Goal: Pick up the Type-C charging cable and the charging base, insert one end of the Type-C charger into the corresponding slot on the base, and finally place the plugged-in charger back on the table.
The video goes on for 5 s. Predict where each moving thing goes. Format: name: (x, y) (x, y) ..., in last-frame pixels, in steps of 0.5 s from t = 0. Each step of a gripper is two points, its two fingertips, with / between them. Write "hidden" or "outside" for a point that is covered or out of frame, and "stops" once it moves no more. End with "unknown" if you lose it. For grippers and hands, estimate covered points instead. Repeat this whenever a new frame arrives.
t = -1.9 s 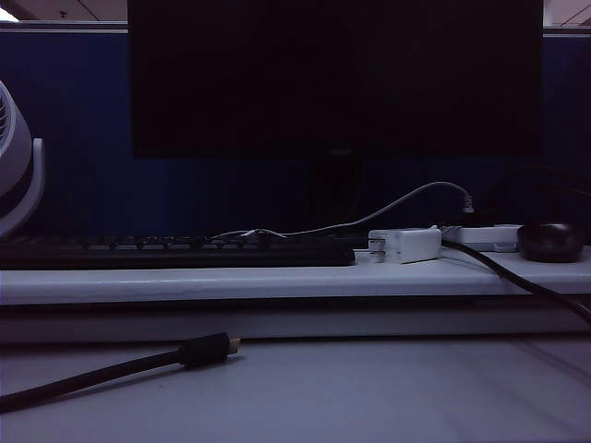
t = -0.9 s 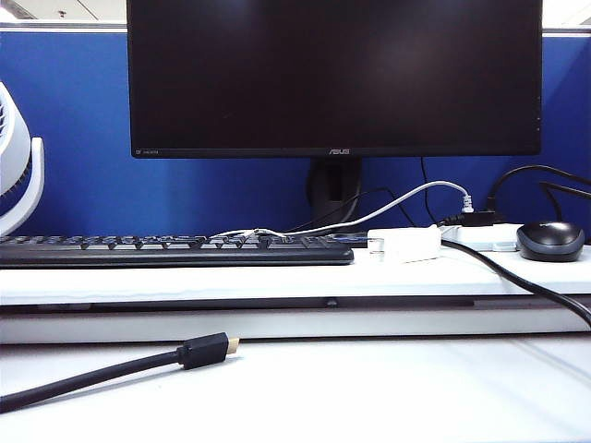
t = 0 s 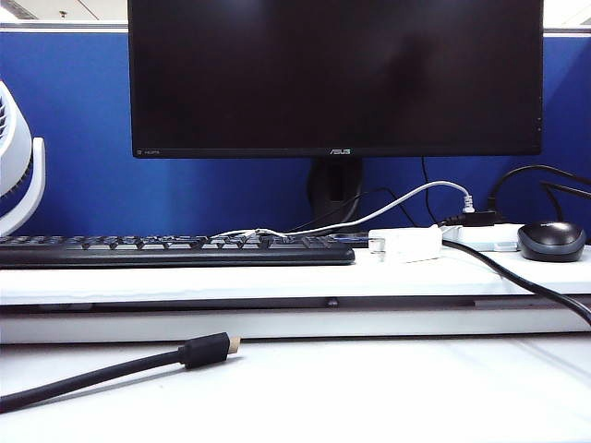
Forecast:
white Type-C cable: (277, 235) (277, 235) (277, 235) (277, 235) (277, 235) (277, 235) (277, 235) (277, 235) (277, 235) (272, 233) (256, 221)
robot's left gripper: outside outside (155, 34)/(155, 33) (185, 85)/(186, 85) (181, 91)/(182, 91) (185, 140)/(217, 137) (233, 176)/(255, 178) (244, 228)/(265, 235) (250, 236)/(262, 240) (256, 240)/(257, 241) (277, 169)/(278, 169)
robot's right gripper: outside outside outside (488, 19)/(491, 20) (446, 59)/(449, 60) (364, 88)/(367, 90) (361, 87)/(364, 88) (361, 86)/(363, 88) (361, 86)/(363, 88) (359, 84)/(362, 85) (358, 80)/(361, 82)

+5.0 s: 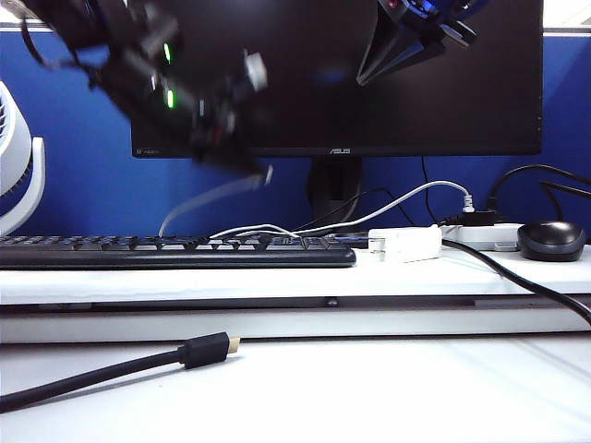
white Type-C cable: (257, 221) (234, 192) (229, 181) (228, 169) stops
white charging base: (405, 245) (405, 245) (405, 245) (405, 245) (405, 245) (405, 245) (405, 245) (405, 245) (405, 245) (396, 244) (390, 242)
robot's left gripper: (276, 172)/(277, 172) (293, 72)/(294, 70) (298, 38)/(298, 35) (294, 13)/(294, 10) (292, 6)/(292, 3) (292, 6)/(292, 3) (291, 2)/outside stops
robot's right gripper: (359, 81)/(361, 82) (363, 67)/(365, 68) (389, 100)/(393, 102) (419, 119)/(422, 120) (404, 120)/(451, 131) (363, 156)/(418, 196) (380, 212)/(441, 248) (381, 227)/(443, 263) (375, 229)/(434, 265) (383, 240)/(417, 260) (375, 238)/(413, 257)

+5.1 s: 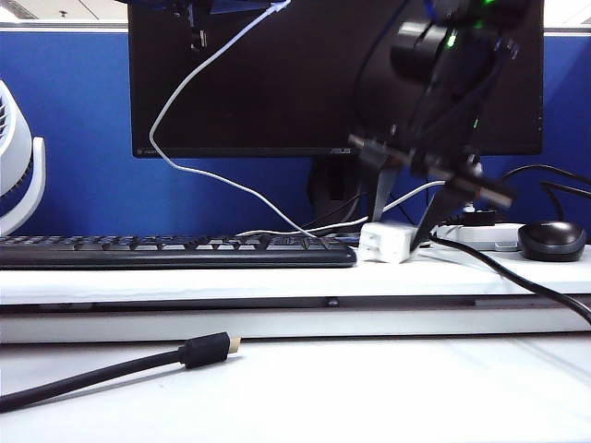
white Type-C cable: (226, 165) (226, 165) (225, 166) (226, 165) (228, 161) (244, 150) (250, 144) (244, 143) (260, 137) (276, 129) (298, 126)
white charging base: (389, 242) (418, 168) (456, 72) (457, 27) (435, 6) (443, 0) hidden hidden hidden hidden hidden
robot's right gripper: (377, 232)/(413, 250) (395, 162)/(434, 174) (441, 60)/(474, 58) (446, 22)/(467, 10) (431, 1)/outside outside outside outside outside outside outside

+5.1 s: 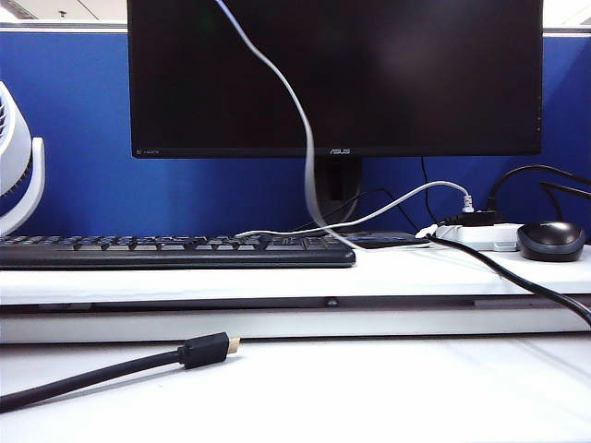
white Type-C cable: (303, 126) (316, 125) (329, 123) (340, 122) (350, 121) stops

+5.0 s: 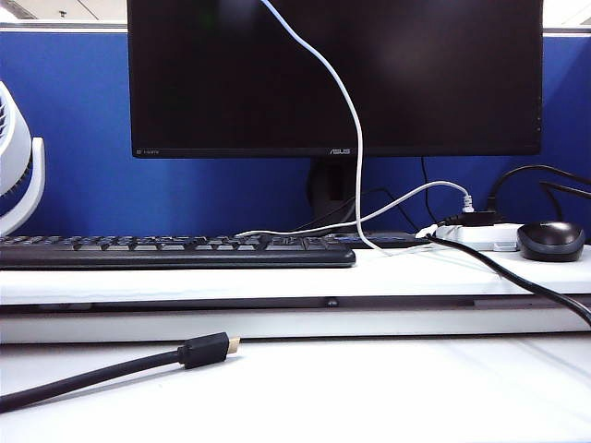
white Type-C cable: (354, 121) (354, 121) (350, 120) (352, 119) (336, 120) (329, 121) stops

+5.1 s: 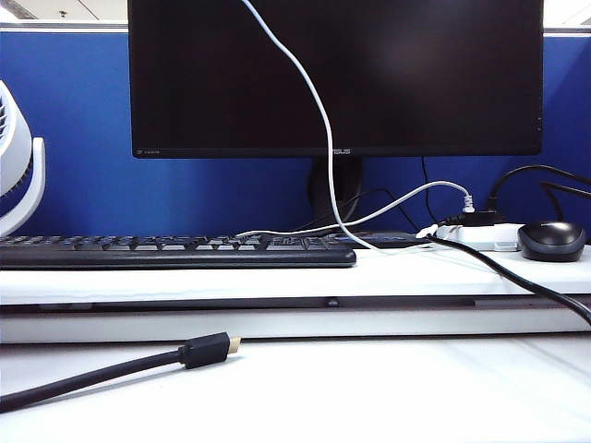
white Type-C cable: (327, 123) (327, 123) (331, 118) (328, 123) (311, 129) (287, 145) (272, 163) (270, 162) (274, 149) (289, 140) (298, 135)
white charging base: hidden hidden hidden hidden hidden (404, 44) (406, 92) (388, 46) (394, 10) hidden hidden
robot's left gripper: outside outside outside outside outside outside outside (329, 18)/outside outside outside outside
robot's right gripper: outside outside outside outside outside outside (387, 71)/(421, 72) (372, 20)/(404, 29) outside outside outside

